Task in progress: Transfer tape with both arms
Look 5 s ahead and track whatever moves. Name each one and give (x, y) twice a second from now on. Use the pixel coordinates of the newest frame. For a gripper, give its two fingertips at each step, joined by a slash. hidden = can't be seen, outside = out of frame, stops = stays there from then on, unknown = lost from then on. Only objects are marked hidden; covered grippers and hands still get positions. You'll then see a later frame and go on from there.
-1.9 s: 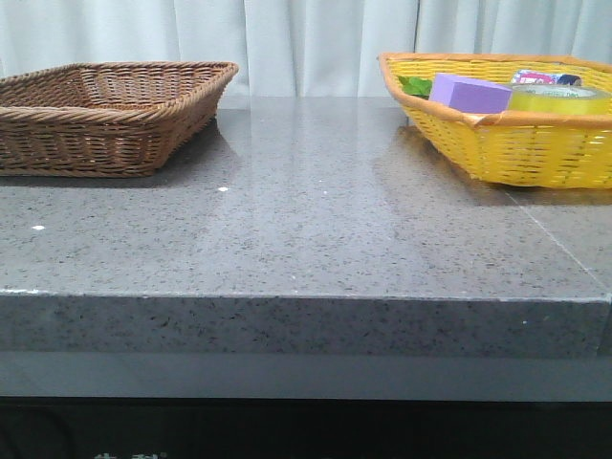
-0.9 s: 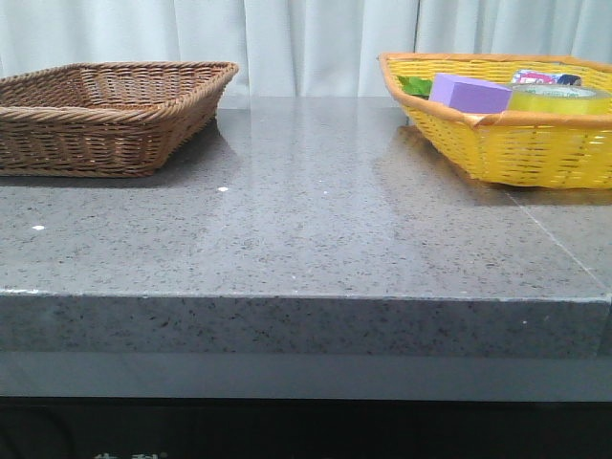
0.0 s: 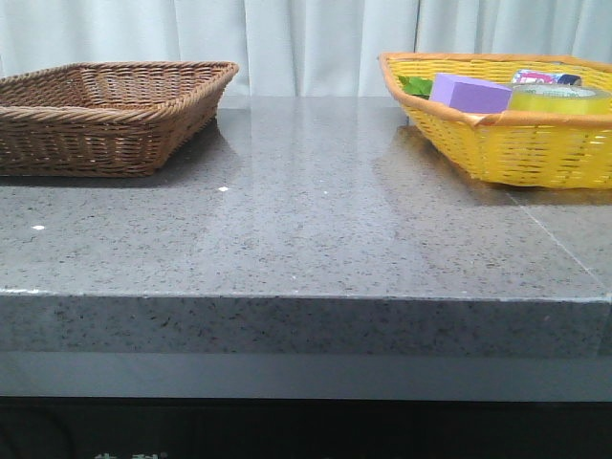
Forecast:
yellow tape roll: (559, 113) (559, 113) (559, 113) (559, 113) (559, 113) (559, 113) (559, 113) (559, 113) (559, 113) (561, 66) (564, 5)
robot's right gripper: outside outside outside outside outside outside outside outside (570, 87)/outside (572, 113)/(592, 115) (598, 8)/outside

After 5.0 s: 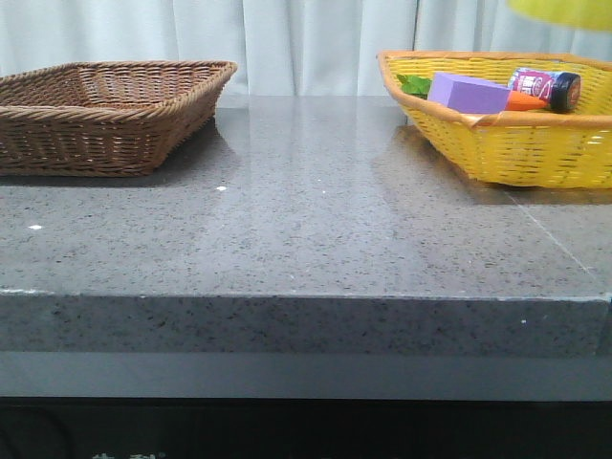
yellow tape roll: (564, 4) (476, 55) (388, 106) (301, 157) stops
robot's left gripper: outside outside outside outside outside outside outside outside outside outside (287, 89)/(315, 109)
robot's right gripper: (597, 3)/outside outside (303, 84)/(322, 82) (305, 123)/(338, 116) outside outside outside outside stops

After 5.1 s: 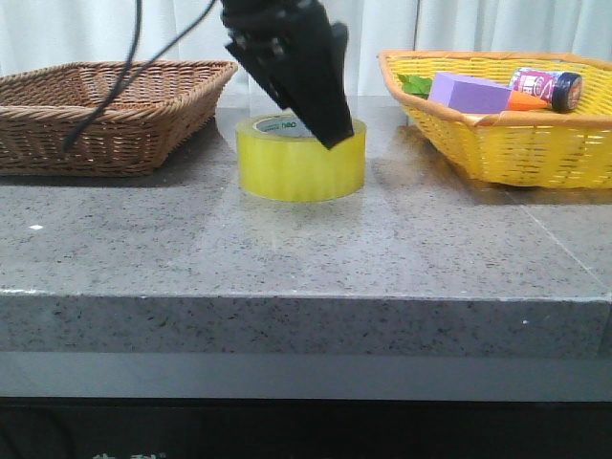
yellow tape roll: (301, 157) (297, 156) (286, 127) (277, 53) (206, 18) (92, 12) (88, 71) (100, 105) stops
robot's left gripper: (292, 104)/(319, 124) (298, 162)/(321, 184) (307, 161)/(317, 169) (318, 82)/(330, 88) (239, 5)/(254, 12) (105, 5)/(121, 10) (124, 95)/(139, 98) (122, 93)/(153, 98) outside outside outside

